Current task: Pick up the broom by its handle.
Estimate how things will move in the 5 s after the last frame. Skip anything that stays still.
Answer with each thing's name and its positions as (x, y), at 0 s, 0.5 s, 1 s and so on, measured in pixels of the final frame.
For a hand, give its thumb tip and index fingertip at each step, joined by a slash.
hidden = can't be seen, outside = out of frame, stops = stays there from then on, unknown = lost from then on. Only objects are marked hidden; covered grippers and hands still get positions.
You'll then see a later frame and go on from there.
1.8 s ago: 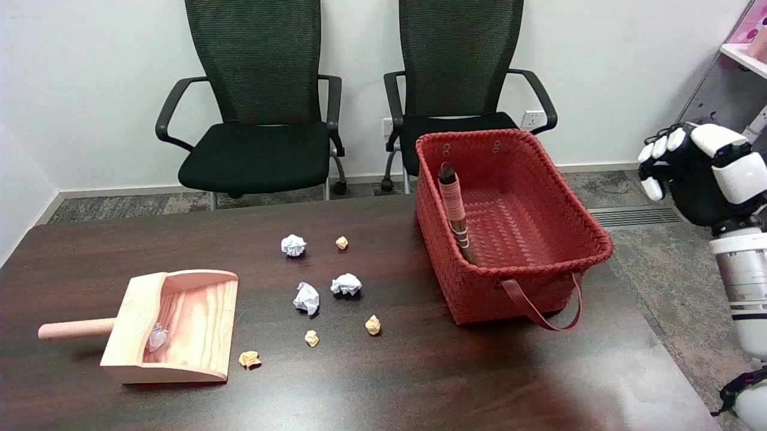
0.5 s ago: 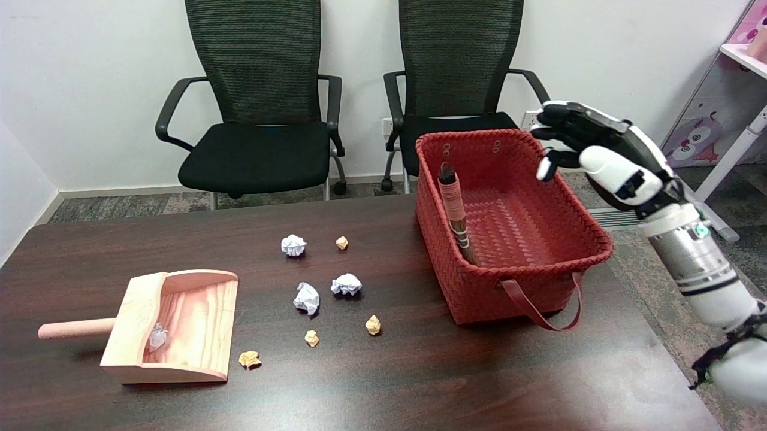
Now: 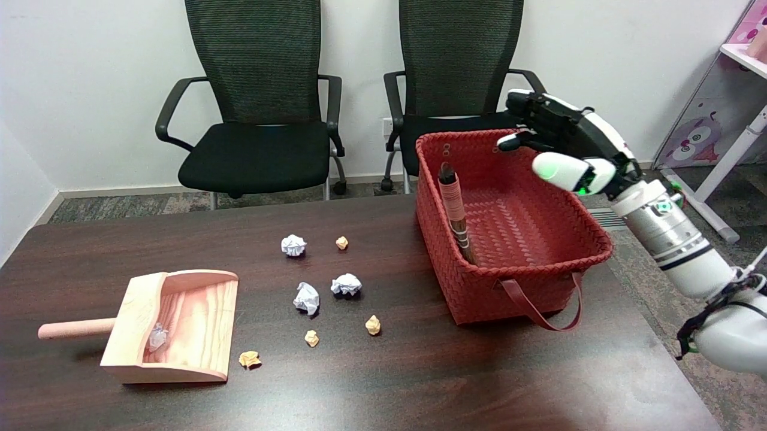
small broom with pink handle: (459, 226) (459, 226) (459, 226) (459, 226) (459, 226) (468, 231) (480, 233) (484, 233) (486, 229) stops
white and black robot hand: (537, 165)/(509, 96) (484, 190)/(472, 111) (455, 212)/(448, 129) (434, 229)/(430, 145) (419, 226)/(419, 148) (409, 209)/(420, 170) (410, 194)/(429, 185) (414, 189)/(436, 183) (422, 176)/(443, 174) (428, 166)/(447, 168) (430, 160)/(448, 166)

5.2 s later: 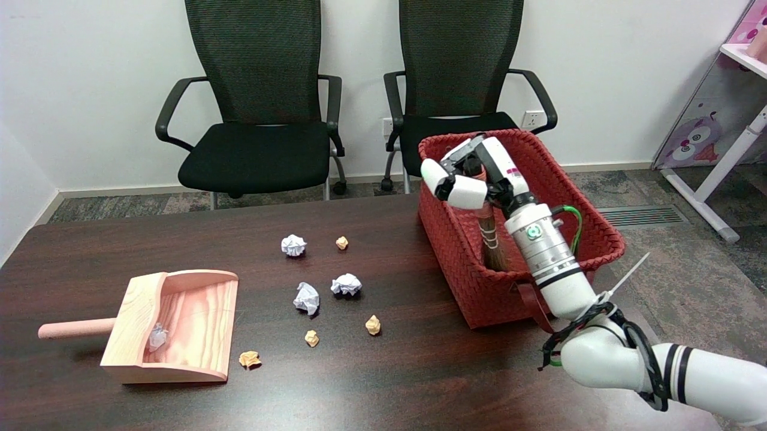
small broom with pink handle: (488, 226) (471, 230) (471, 229) (471, 229) (470, 229) (470, 229) (470, 230) (473, 233) (479, 235) (483, 226) (483, 208)
white and black robot hand: (425, 165)/(441, 168) (411, 178)/(411, 166) (399, 195)/(418, 123) (424, 188)/(441, 110) (457, 176)/(453, 108) (473, 180)/(444, 120) (466, 192)/(434, 153) (460, 190)/(437, 195) (460, 179)/(454, 205) (459, 166)/(471, 190) (449, 154)/(469, 168)

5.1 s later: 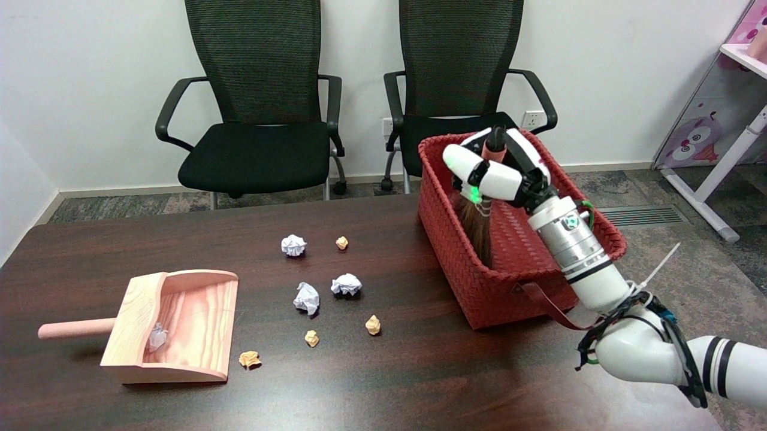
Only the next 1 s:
small broom with pink handle: (483, 205) (490, 168) (494, 120)
white and black robot hand: (447, 152)/(469, 164) (451, 104)/(472, 115) (445, 46)/(470, 60)

